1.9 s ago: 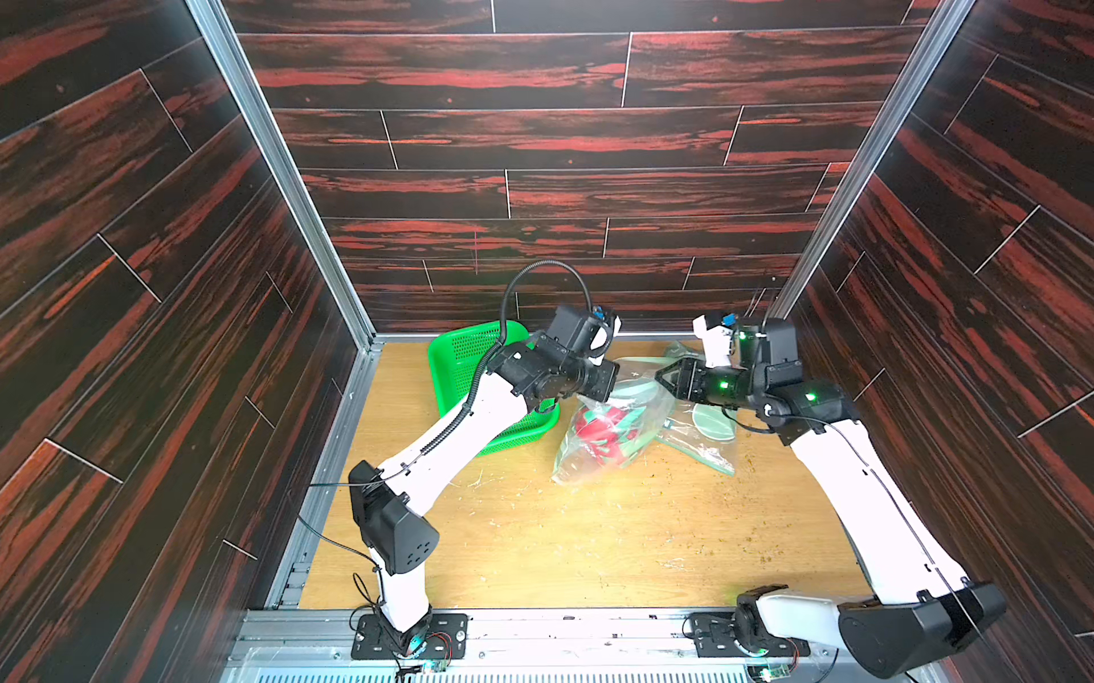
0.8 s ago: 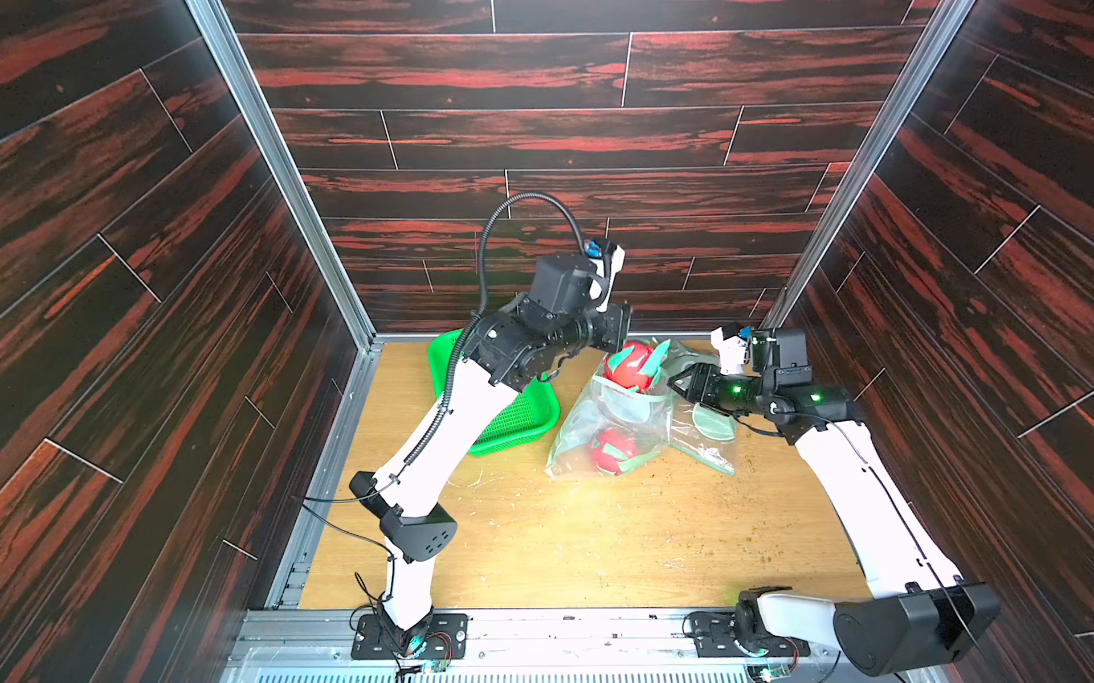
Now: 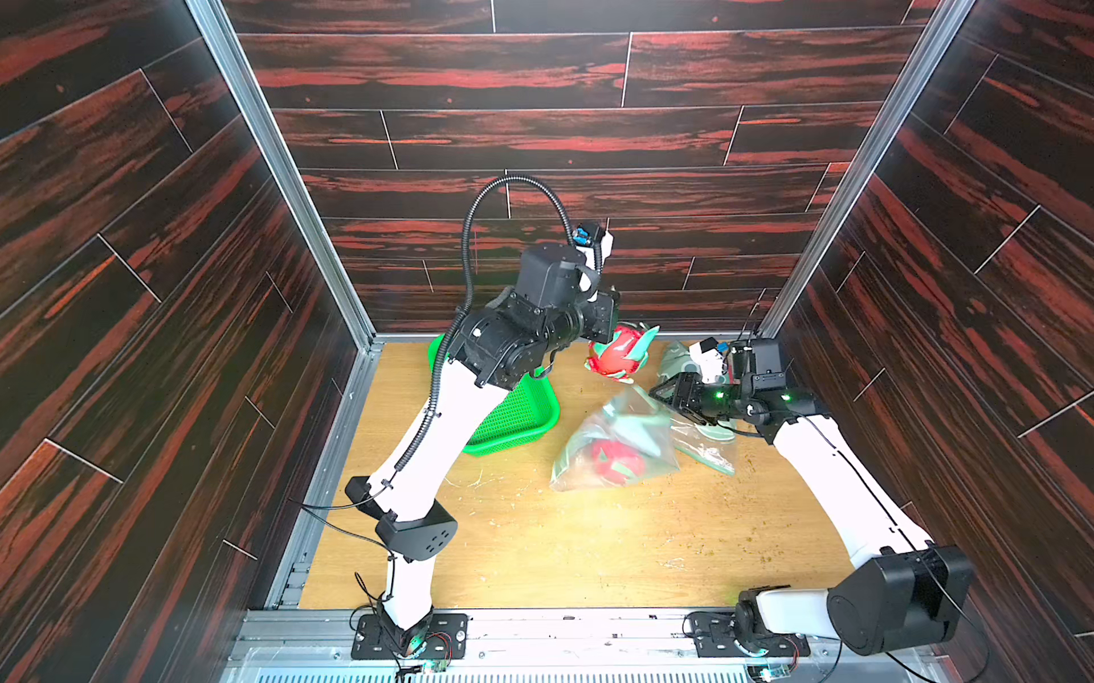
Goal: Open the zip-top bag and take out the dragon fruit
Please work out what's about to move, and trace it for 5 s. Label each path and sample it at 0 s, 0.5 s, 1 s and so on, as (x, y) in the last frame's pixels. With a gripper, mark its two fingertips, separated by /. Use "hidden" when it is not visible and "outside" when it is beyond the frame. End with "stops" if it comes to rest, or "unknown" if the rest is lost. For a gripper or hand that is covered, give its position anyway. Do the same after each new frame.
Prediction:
red dragon fruit with green tips: (621, 352) (554, 360) (506, 388) (494, 374) (485, 366) (482, 364) hidden hidden (477, 364) stops
red dragon fruit with green tips: (615, 459) (650, 483) (650, 483) (650, 483) (650, 483) (650, 483) (650, 483) (647, 481) (642, 475) (638, 464) (639, 460)
clear zip-top bag with green print: (615, 444) (667, 488) (667, 488) (667, 488) (667, 488) (667, 488) (667, 488) (663, 486) (656, 475) (650, 449) (652, 447)
robot's left gripper: (613, 298)/(614, 299) (546, 309)/(548, 310) (492, 355)/(493, 355) (479, 340)/(480, 339) (459, 328)/(459, 328) (448, 330)/(460, 324) (521, 332)/(543, 327) (597, 384)/(624, 388) (599, 389)/(626, 394) (603, 381)/(639, 393) (625, 407)/(655, 422)
robot's right gripper: (650, 393)/(664, 402) (645, 400)/(656, 408) (654, 402)/(667, 410) (689, 407)/(706, 416) (723, 437)/(745, 454) (738, 455)/(759, 477) (740, 463)/(757, 488) (724, 461)/(730, 479) (694, 438)/(694, 438) (659, 383)/(659, 383) (655, 380)/(656, 380)

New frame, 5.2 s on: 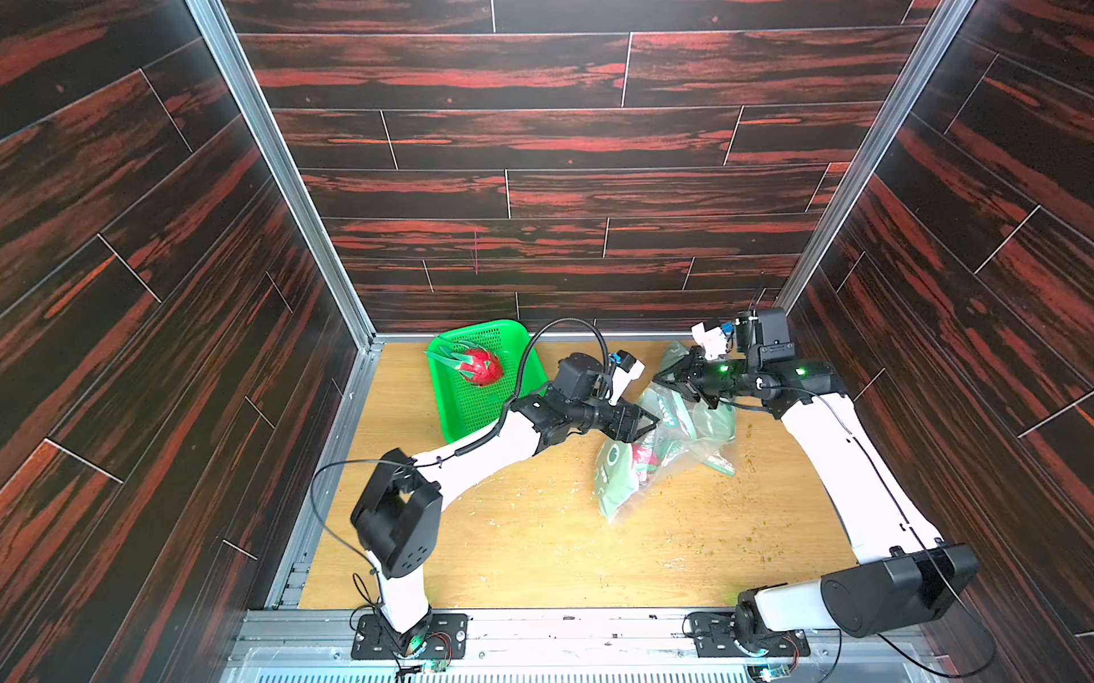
red dragon fruit with green tips: (641, 459) (642, 461) (643, 462) (644, 459) (645, 459) (646, 459) (651, 461) (658, 463) (663, 464) stops
clear zip-top bag with green print: (653, 446) (656, 449) (658, 450) (659, 447) (656, 445) (656, 449) (661, 455) (668, 458) (676, 464) stops
robot's left gripper: (637, 411)/(658, 423) (647, 415)/(647, 415) (634, 404)/(661, 425) (649, 394)/(662, 411) (656, 409)/(658, 412) (655, 413)/(657, 416) (657, 416)/(659, 419) (655, 417)/(663, 431) (657, 419)/(669, 437) (655, 425)/(667, 443) (654, 429)/(665, 447)
robot's right gripper: (654, 378)/(655, 380) (662, 385)/(670, 390) (669, 382)/(672, 385) (666, 387)/(667, 387) (703, 385)/(707, 387) (691, 421)/(694, 423) (684, 437)/(691, 442) (698, 447)/(706, 454) (699, 459)/(707, 469) (697, 450)/(705, 464) (693, 447)/(700, 461)

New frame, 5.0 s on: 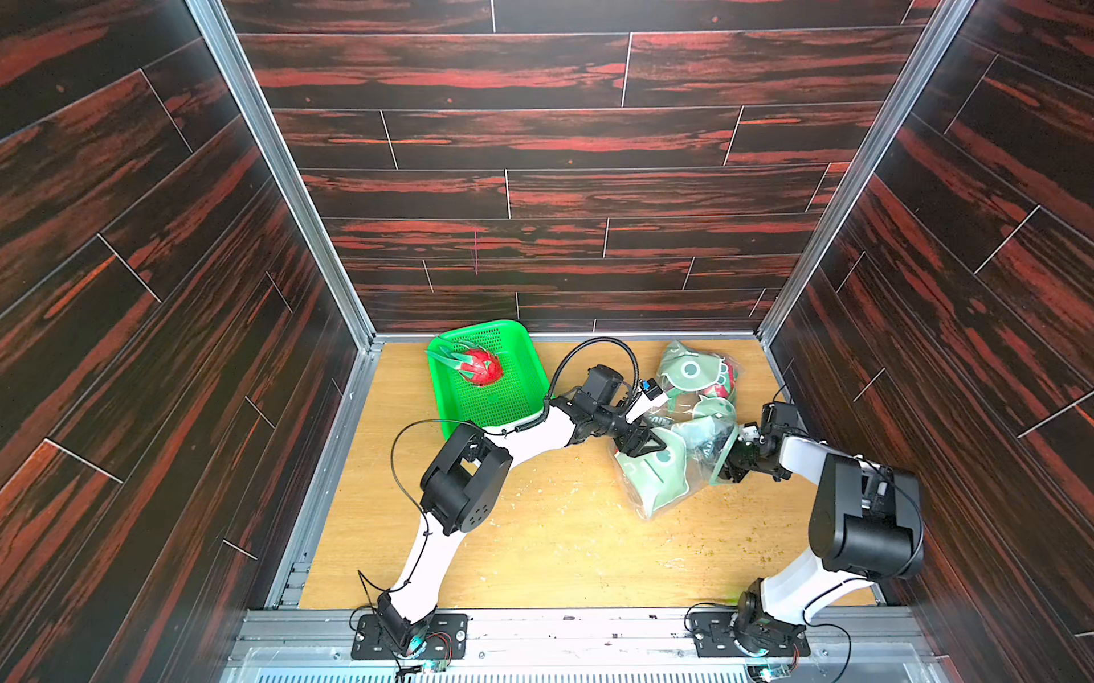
red dragon fruit with green tips: (667, 461) (667, 459) (667, 461) (673, 434) (673, 409) (672, 384) (662, 346) (611, 333) (553, 349) (520, 382) (512, 384)
clear zip-top bag with green print: (677, 461) (679, 459) (677, 459) (679, 446) (679, 432) (679, 418) (680, 416) (680, 417) (679, 417) (674, 421) (672, 423)
robot's left gripper: (654, 429)/(665, 447) (653, 431)/(664, 449) (647, 436)/(660, 453) (630, 420)/(652, 438) (636, 428)/(654, 443) (640, 436)/(650, 445) (636, 442)/(647, 450) (609, 439)/(627, 453) (520, 421)/(545, 432) (489, 417)/(516, 426) (491, 419)/(518, 429)
robot's right gripper: (693, 447)/(700, 461) (694, 448)/(695, 451) (695, 442)/(696, 443) (690, 399)/(690, 400) (694, 371)/(695, 371) (701, 341)/(701, 341) (702, 286)/(702, 286) (639, 266)/(639, 266) (563, 292)/(563, 292) (523, 338)/(523, 338) (520, 342)/(520, 342)

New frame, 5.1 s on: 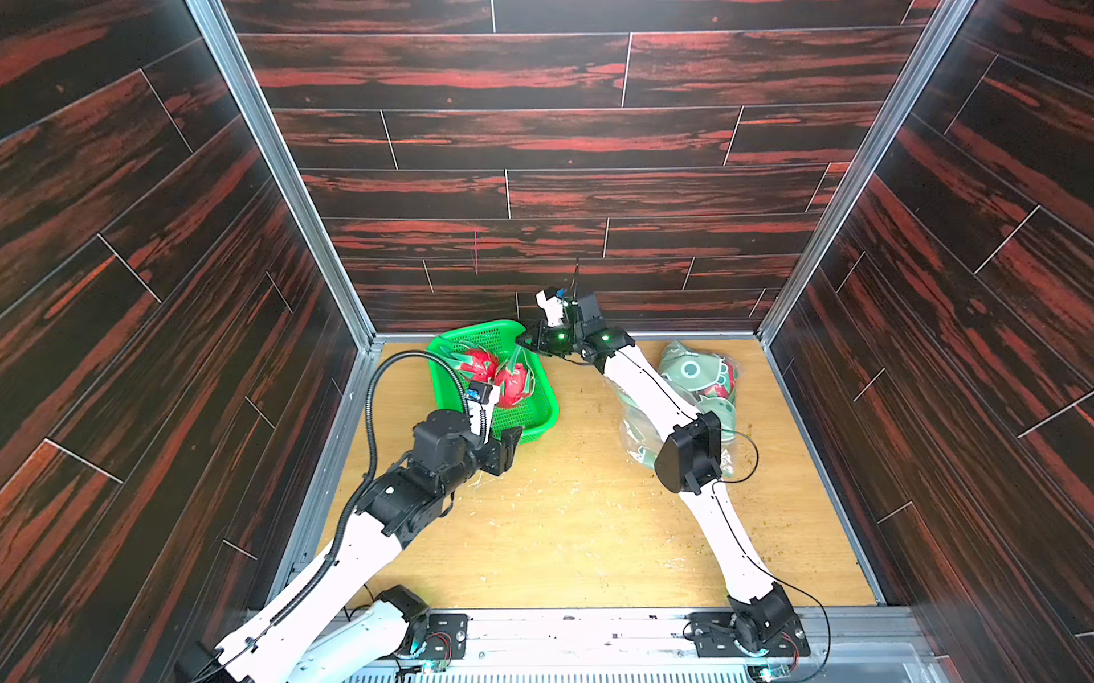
clear zip-top bag with green print: (672, 423) (666, 426) (659, 432) (657, 435) (655, 438) (635, 473) (625, 490) (623, 488) stops
clear zip-top bag with green print: (692, 403) (692, 403) (692, 403) (692, 403) (692, 403) (692, 403) (692, 403) (692, 403) (691, 400) (688, 391) (699, 369)
robot's left gripper: (493, 421)/(521, 430) (506, 423)/(534, 433) (569, 394)/(601, 414) (616, 393)/(634, 422) (579, 401)/(603, 425) (569, 405)/(595, 431) (608, 454)/(632, 478) (607, 459)/(632, 484) (607, 460)/(632, 485) (604, 459)/(629, 484) (586, 459)/(616, 483)
robot's right gripper: (517, 338)/(520, 339) (522, 297)/(535, 298) (612, 277)/(625, 279) (677, 333)/(690, 340) (649, 402)/(659, 408) (624, 415)/(634, 421) (703, 426)/(718, 442) (720, 445)/(739, 468) (717, 444)/(734, 465) (718, 438)/(718, 438) (725, 326)/(725, 326)

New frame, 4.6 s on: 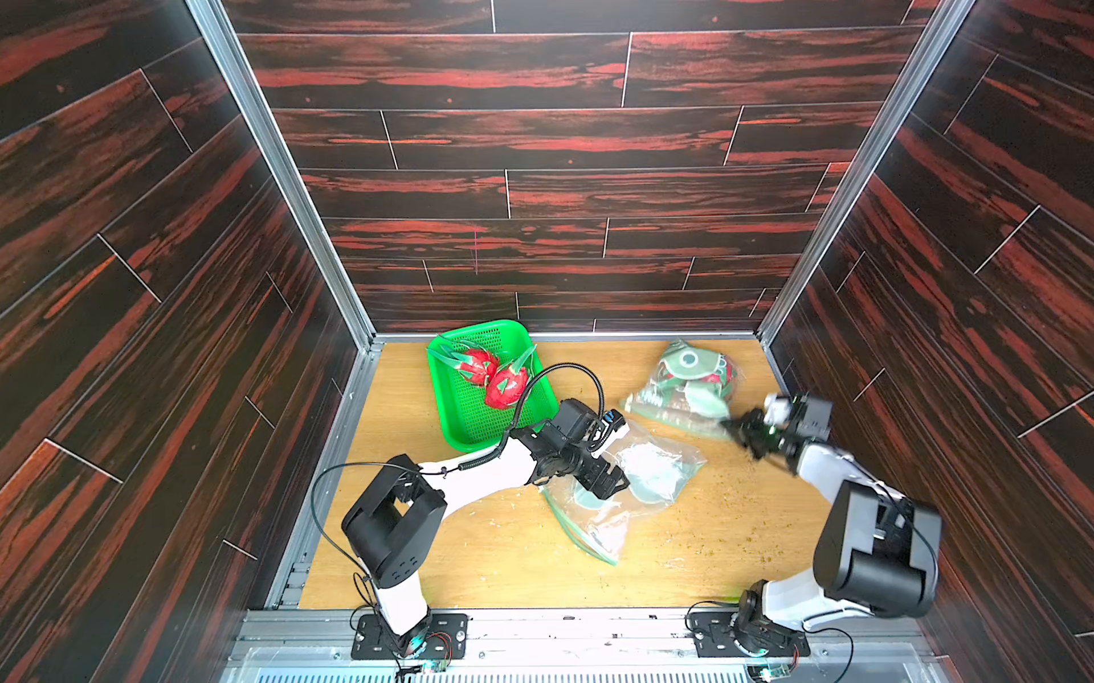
clear zip-top bag with green print: (621, 485) (624, 478) (655, 468) (666, 468) stops
clear zip-top bag with green print: (687, 389) (703, 364) (704, 306) (680, 325) (655, 339) (633, 365) (618, 415) (617, 425) stops
red dragon fruit with green tips: (713, 377) (696, 391) (699, 341) (698, 355) (689, 362) (667, 381) (653, 426) (653, 428) stops
red dragon fruit with green tips: (673, 376) (687, 403) (691, 355) (669, 367) (647, 375) (627, 396) (616, 444) stops
robot's left gripper: (600, 459)/(626, 484) (589, 457)/(620, 481) (631, 454)/(658, 476) (657, 445)/(686, 470) (599, 396)/(634, 431) (540, 393)/(579, 422) (526, 417)/(565, 442) (522, 413)/(558, 438) (532, 405)/(557, 433) (545, 409)/(554, 422) (545, 410)/(555, 427)
robot's right gripper: (721, 420)/(721, 420) (723, 324)/(723, 324) (721, 273)/(721, 273) (715, 272)/(715, 272) (693, 284)/(693, 284) (669, 303)/(669, 303) (651, 378)/(651, 378) (652, 382)/(652, 382) stops

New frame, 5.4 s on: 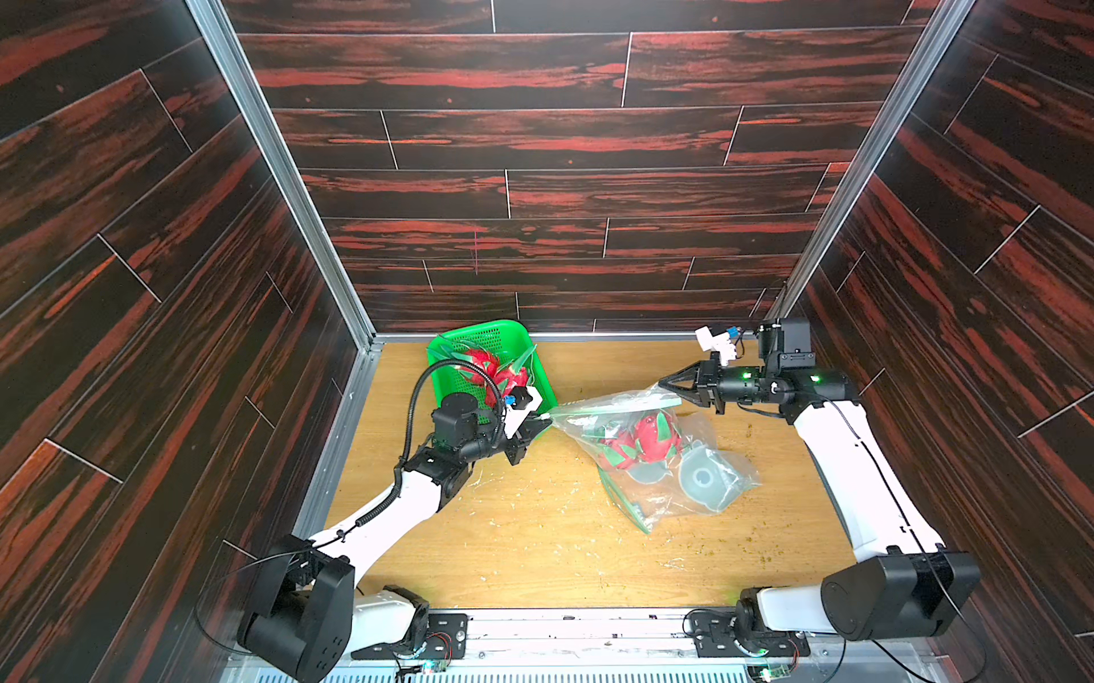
clear zip-top bag with green print: (672, 473) (632, 473) (612, 478) (612, 478) (612, 478) (612, 479) (612, 479) (611, 481) (603, 486) (594, 493) (602, 490)
clear zip-top bag with green print: (624, 430) (610, 435) (602, 448) (602, 451) (602, 451) (601, 451) (599, 451) (596, 450) (586, 447) (579, 440) (590, 431)
red dragon fruit with green tips: (656, 437) (624, 446) (600, 463) (600, 464) (600, 464) (600, 465) (600, 466) (599, 467) (592, 467) (588, 462) (600, 455)
red dragon fruit with green tips: (621, 447) (588, 459) (557, 459) (557, 461) (557, 463) (556, 465) (554, 466) (551, 467) (544, 468) (538, 469) (551, 465)
robot's left gripper: (549, 418)/(551, 420) (558, 407)/(558, 408) (560, 406)/(560, 406) (560, 411)/(560, 411) (562, 414)/(562, 414) (563, 414)/(563, 414) (563, 414)/(563, 414) (563, 414)/(563, 414) (553, 406)/(553, 406) (538, 398)/(538, 398) (541, 392)/(542, 393)
robot's right gripper: (660, 382)/(660, 382) (676, 331)/(683, 334) (614, 352)/(618, 342) (564, 401)/(565, 383) (557, 406)/(558, 393) (557, 403)/(556, 396) (557, 407)/(556, 399) (559, 403)/(558, 401) (603, 403)/(603, 401) (649, 385)/(649, 383) (666, 377)/(666, 375)

